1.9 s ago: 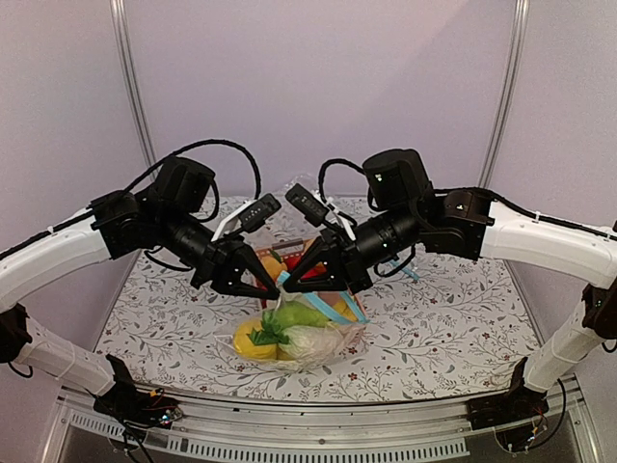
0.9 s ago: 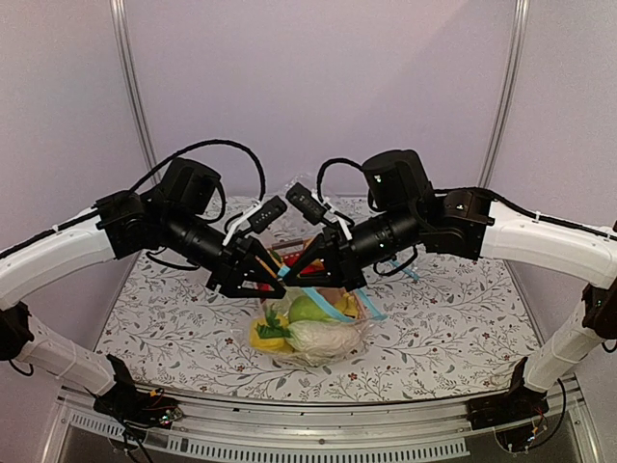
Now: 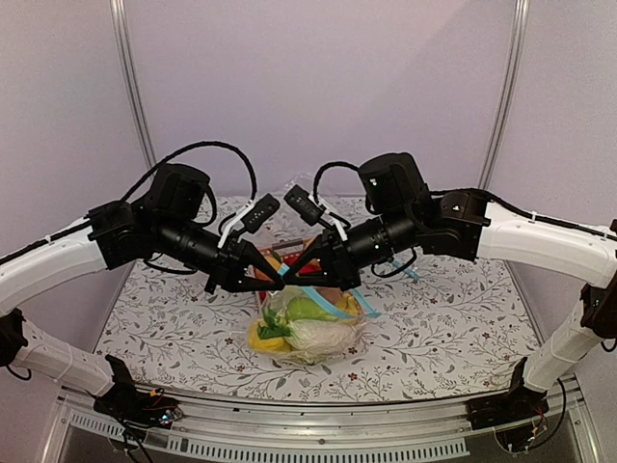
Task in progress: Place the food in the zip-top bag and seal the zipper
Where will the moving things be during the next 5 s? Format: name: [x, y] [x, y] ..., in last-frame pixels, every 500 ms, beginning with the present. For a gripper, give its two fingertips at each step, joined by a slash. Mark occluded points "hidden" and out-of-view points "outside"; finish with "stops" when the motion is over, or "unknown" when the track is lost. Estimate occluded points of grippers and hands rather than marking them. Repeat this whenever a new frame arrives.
clear zip-top bag with blue zipper, filled with produce: [307, 322] [306, 320] [307, 311] [304, 300] [301, 294] [296, 289] [290, 285] [259, 286] [266, 293] stops
robot's left gripper: [283, 285]/[283, 285] [281, 280]/[281, 280] [275, 272]/[275, 272] [265, 258]/[265, 258] [257, 250]/[257, 250] [250, 242]/[250, 242] [242, 237]/[242, 237] [244, 244]/[244, 244] [246, 248]/[246, 248] stops
robot's right gripper: [287, 279]/[287, 277] [290, 278]/[290, 277] [291, 276]/[292, 275] [294, 272]/[294, 270] [299, 272]/[300, 270] [300, 270]/[301, 269] [301, 269]/[302, 268] [297, 286]/[309, 273] [292, 284]/[300, 274] [297, 294]/[306, 283] [302, 284]/[310, 274]

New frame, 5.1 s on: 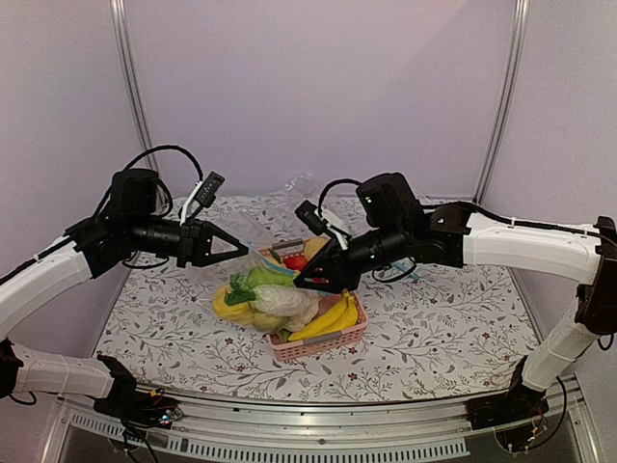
clear zip-top bag with blue zipper, filled with produce: [265, 293] [265, 293] [267, 294] [269, 295] [273, 293] [272, 290] [266, 285] [259, 281] [252, 276] [235, 275] [218, 291]
robot's left gripper: [246, 249]/[246, 249] [246, 249]/[246, 249] [248, 250]/[248, 250] [248, 251]/[248, 251] [245, 248]/[245, 248] [236, 244]/[236, 244] [229, 239]/[229, 239] [224, 234]/[224, 234] [221, 231]/[221, 231] [195, 234]/[195, 234] [173, 272]/[173, 272]
robot's right gripper: [297, 283]/[303, 273] [301, 278]/[308, 268] [295, 279]/[300, 269] [298, 283]/[300, 279] [299, 282]/[300, 281] [302, 277]/[303, 276] [312, 283]/[313, 281] [318, 288]/[319, 287] [322, 292]/[329, 285] [354, 253]/[371, 244] [387, 240]/[409, 237]

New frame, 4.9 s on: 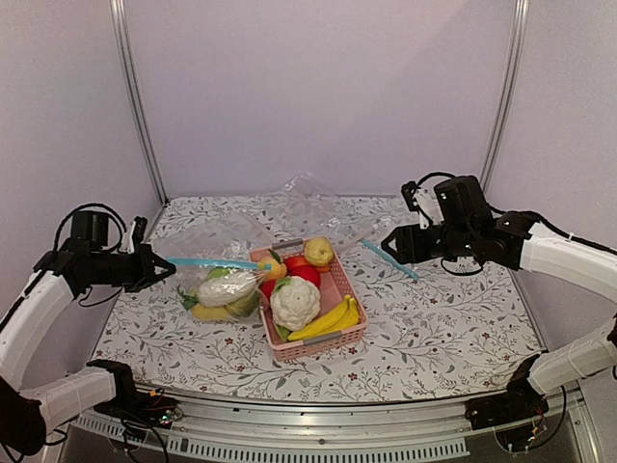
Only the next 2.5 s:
clear zip-top bag with blue zipper, filled with produce: [220, 289] [214, 294] [207, 299] [205, 289] stops
robot's left gripper: [174, 268]/[174, 268] [168, 277]/[168, 277] [159, 282]/[171, 272] [136, 265]/[163, 245] [108, 238]/[139, 222] [114, 252]/[145, 240]
robot's right gripper: [383, 245]/[405, 241] [391, 243]/[415, 241] [396, 240]/[421, 238] [406, 234]/[441, 237] [467, 229]/[498, 242] [486, 243]/[518, 254]

